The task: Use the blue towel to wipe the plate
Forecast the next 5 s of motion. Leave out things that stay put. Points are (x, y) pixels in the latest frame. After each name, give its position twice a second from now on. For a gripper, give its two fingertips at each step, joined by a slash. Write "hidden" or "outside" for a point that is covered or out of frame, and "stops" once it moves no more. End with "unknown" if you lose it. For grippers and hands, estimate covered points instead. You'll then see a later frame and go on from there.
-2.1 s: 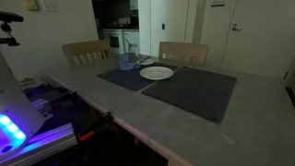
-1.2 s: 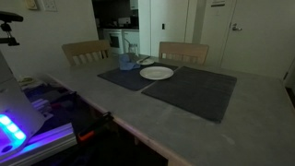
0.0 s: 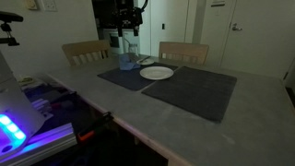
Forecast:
blue towel: (128, 63) (128, 63) (128, 63) (128, 63) (128, 63) (128, 63) (128, 63) (128, 64) (129, 63) (130, 63) (138, 57)
gripper: (136, 36)/(122, 37) (134, 39)/(121, 39) (134, 39)/(120, 39) (131, 40)/(118, 40) (130, 51)/(120, 50) (130, 60)/(122, 58) (131, 62)/(123, 60) (128, 63)/(125, 62) (127, 63)/(126, 63) (129, 61)/(128, 61) (136, 53)/(135, 53)

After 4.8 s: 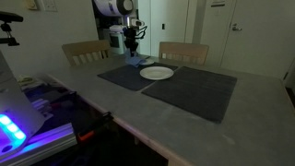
blue towel: (134, 59) (143, 54) (153, 55) (155, 62) (152, 67) (152, 67) (152, 67) (155, 69) (157, 71) stops
gripper: (132, 57)/(132, 56) (141, 50)/(140, 50) (150, 51)/(150, 51) (155, 58)/(154, 58) (150, 63)/(150, 63) (150, 63)/(150, 63) (150, 63)/(150, 63) (152, 66)/(151, 66) (155, 76)/(155, 76) (158, 76)/(157, 76) (157, 76)/(157, 75)

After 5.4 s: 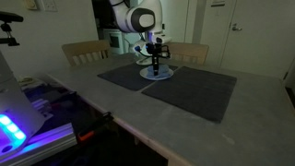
blue towel: (158, 71) (155, 71) (152, 71) (154, 70) (162, 70) (163, 72) (164, 74) (155, 72) (156, 70) (164, 72) (173, 73)
dark gray placemat: (196, 90) (196, 90) (196, 90) (196, 90) (196, 90) (198, 93) (200, 96) stops
gripper: (156, 75)/(156, 74) (152, 73)/(152, 73) (150, 72)/(150, 72) (153, 71)/(153, 71) (160, 71)/(160, 71) (173, 76)/(172, 75) (164, 77)/(164, 77) (152, 75)/(152, 74) (153, 73)/(153, 72) (162, 72)/(162, 72) (171, 76)/(171, 76)

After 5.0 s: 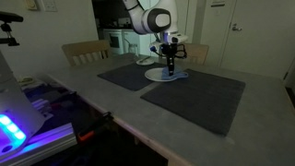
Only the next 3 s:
blue towel: (173, 73) (168, 75) (158, 74) (151, 71) (146, 65) (136, 63) (125, 62)
gripper: (171, 76)/(171, 76) (166, 78)/(166, 78) (155, 77)/(155, 77) (149, 74)/(149, 73) (145, 64)/(145, 64) (134, 55)/(134, 55) (122, 59)/(122, 58)

